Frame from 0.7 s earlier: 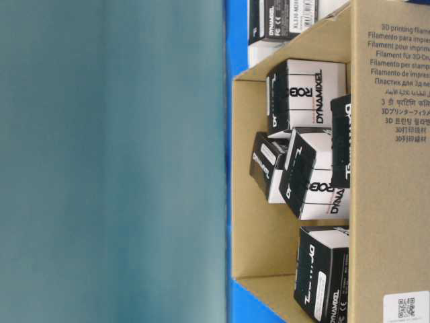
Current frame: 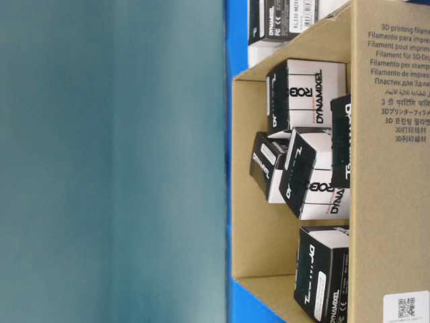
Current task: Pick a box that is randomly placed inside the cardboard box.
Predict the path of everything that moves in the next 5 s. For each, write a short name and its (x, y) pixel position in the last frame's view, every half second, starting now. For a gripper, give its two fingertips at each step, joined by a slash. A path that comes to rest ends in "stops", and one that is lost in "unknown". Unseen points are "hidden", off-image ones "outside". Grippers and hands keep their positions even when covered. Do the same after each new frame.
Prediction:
small black and white Dynamixel box: (273, 168) (273, 168) (273, 168) (273, 168) (273, 168) (273, 168) (273, 168) (273, 168) (273, 171) (273, 172) (245, 175)
black robot gripper: outside outside (194, 104)/(194, 98) (204, 117)/(195, 124) (217, 134)/(196, 158) (229, 151)/(198, 191) (282, 151)/(243, 195) (289, 147)/(255, 190) (293, 152)/(268, 193) (292, 154)/(270, 192) (253, 157)/(230, 193)

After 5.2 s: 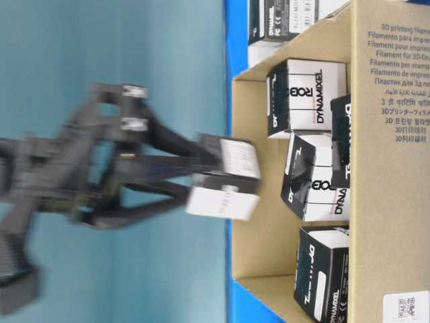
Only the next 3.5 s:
small black and white Dynamixel box: (224, 178) (104, 94) hidden hidden hidden hidden hidden hidden
black robot gripper: (223, 161)/(200, 196) (89, 84)/(73, 113) outside outside outside outside outside (69, 9)/(63, 12)

